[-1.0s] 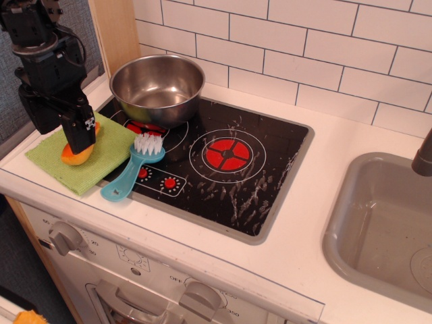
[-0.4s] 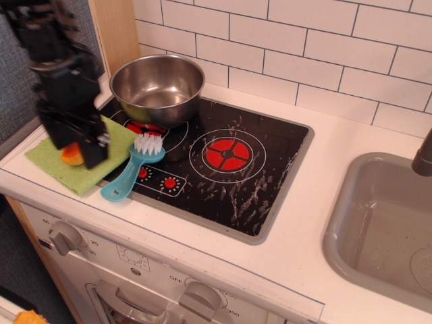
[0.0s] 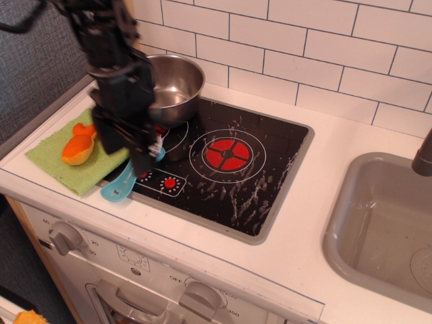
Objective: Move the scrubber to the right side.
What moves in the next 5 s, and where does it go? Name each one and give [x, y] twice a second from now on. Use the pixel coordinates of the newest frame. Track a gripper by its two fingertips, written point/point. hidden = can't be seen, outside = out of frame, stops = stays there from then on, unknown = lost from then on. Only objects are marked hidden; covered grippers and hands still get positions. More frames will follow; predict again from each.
teal scrub brush with white bristles: [134, 166] [145, 150] [149, 146] [150, 146] [150, 146] [150, 146] [151, 148] [154, 152] [186, 162] [255, 144] [259, 144]
black robot gripper: [111, 150]/[142, 173] [124, 159]/[154, 180] [129, 158]/[158, 178] [132, 147]/[161, 168] [134, 143]/[162, 165] [135, 147]/[163, 168] [136, 152]/[161, 170] [140, 158]/[154, 170] [173, 166]/[187, 178] [241, 150]/[255, 162] [246, 151]/[261, 163]

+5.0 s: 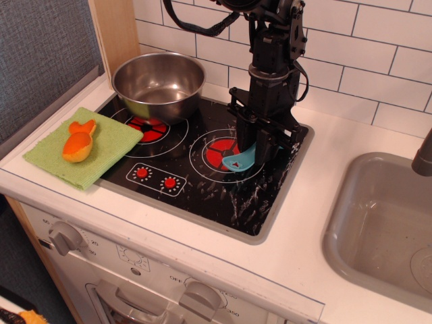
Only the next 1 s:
black robot gripper: [246, 151]/[261, 163] [227, 149]/[259, 171] [179, 159]/[218, 186]

